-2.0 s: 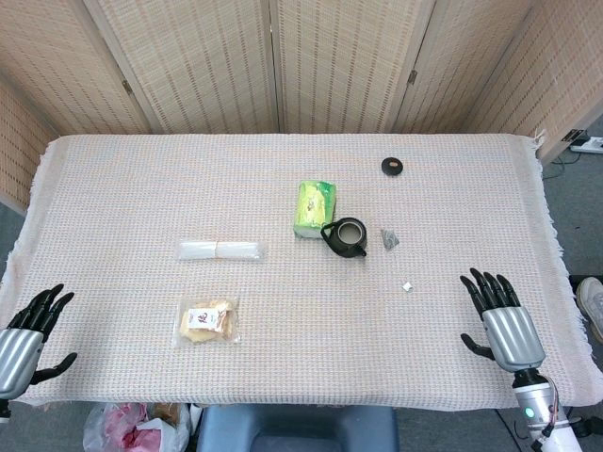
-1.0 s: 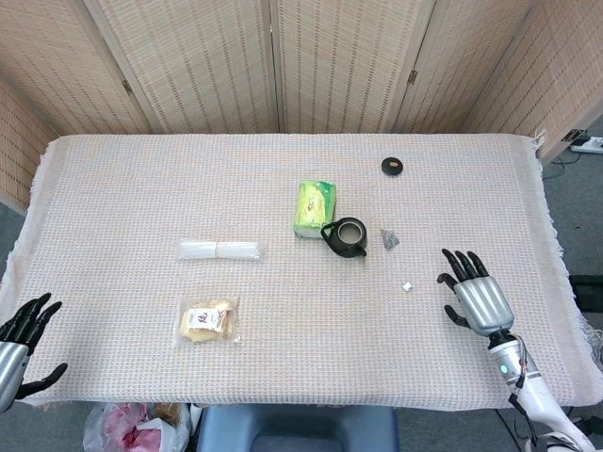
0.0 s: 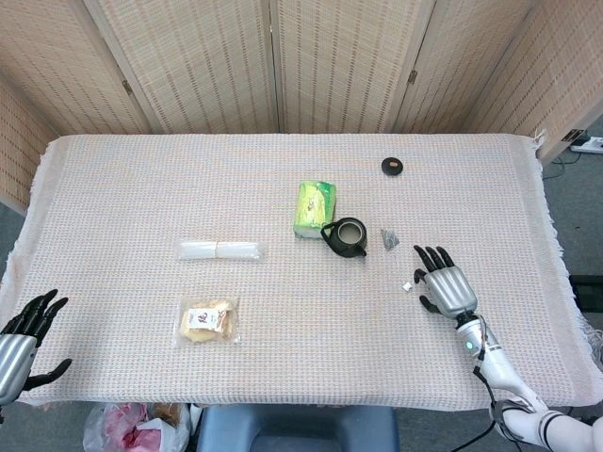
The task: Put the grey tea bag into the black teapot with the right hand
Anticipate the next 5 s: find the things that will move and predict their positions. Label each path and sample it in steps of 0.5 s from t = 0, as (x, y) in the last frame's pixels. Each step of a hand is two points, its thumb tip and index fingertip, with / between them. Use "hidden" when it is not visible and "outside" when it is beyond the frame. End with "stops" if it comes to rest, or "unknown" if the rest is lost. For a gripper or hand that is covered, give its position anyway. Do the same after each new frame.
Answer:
grey tea bag: (389, 239) (389, 239) (389, 239) (389, 239) (389, 239) (389, 239) (378, 256) (354, 255) (346, 253) (343, 224) (350, 234)
left robot hand: (71, 360)/(67, 299) (70, 360)/(67, 299) (70, 358)/(66, 297) (69, 357)/(65, 295) (67, 355)/(63, 294) (69, 357)/(64, 295) (70, 358)/(66, 296) (68, 357)/(64, 295) (67, 354)/(63, 293) (65, 350)/(60, 290) (64, 348)/(58, 288)
right robot hand: (421, 298)/(416, 282) (415, 293)/(410, 280) (410, 291)/(407, 281) (408, 289)/(406, 282) (404, 287)/(403, 281) (399, 277)/(399, 272) (389, 257)/(390, 251) (377, 234)/(378, 229) (369, 218)/(370, 212) (366, 210)/(368, 204) (366, 210)/(367, 204)

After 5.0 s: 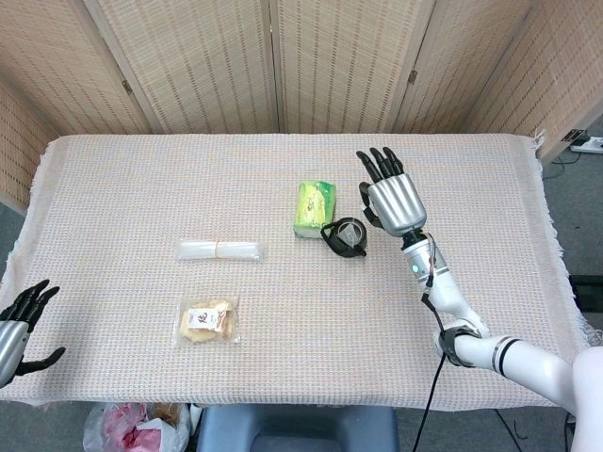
left robot hand: (64, 348)/(58, 288) (62, 348)/(57, 288) (66, 347)/(60, 287) (66, 346)/(61, 286) (66, 345)/(62, 285) (67, 346)/(63, 287) (73, 349)/(70, 289) (75, 353)/(74, 293) (73, 355)/(71, 294) stops
right robot hand: (366, 210)/(367, 204) (375, 214)/(377, 208) (392, 209)/(394, 204) (398, 206)/(399, 201) (400, 213)/(401, 208) (417, 224)/(410, 189) (431, 230)/(422, 185) (418, 239)/(395, 205) (419, 240)/(400, 216) (390, 240)/(375, 219) (374, 239)/(359, 219)

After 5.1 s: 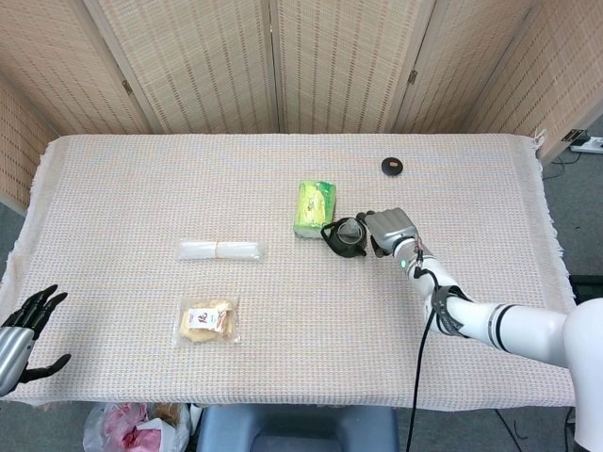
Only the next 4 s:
left robot hand: (70, 355)/(67, 294) (70, 355)/(66, 294) (69, 355)/(66, 294) (69, 356)/(65, 294) (67, 356)/(64, 294) (70, 357)/(66, 295) (73, 359)/(71, 298) (80, 364)/(81, 304) (83, 368)/(85, 308)
right robot hand: (372, 238)/(357, 218) (363, 243)/(349, 222) (361, 246)/(347, 228) (361, 247)/(348, 232) (362, 245)/(348, 227) (378, 253)/(363, 230) (444, 289)/(429, 246) (493, 327)/(491, 277) (495, 337)/(493, 287)

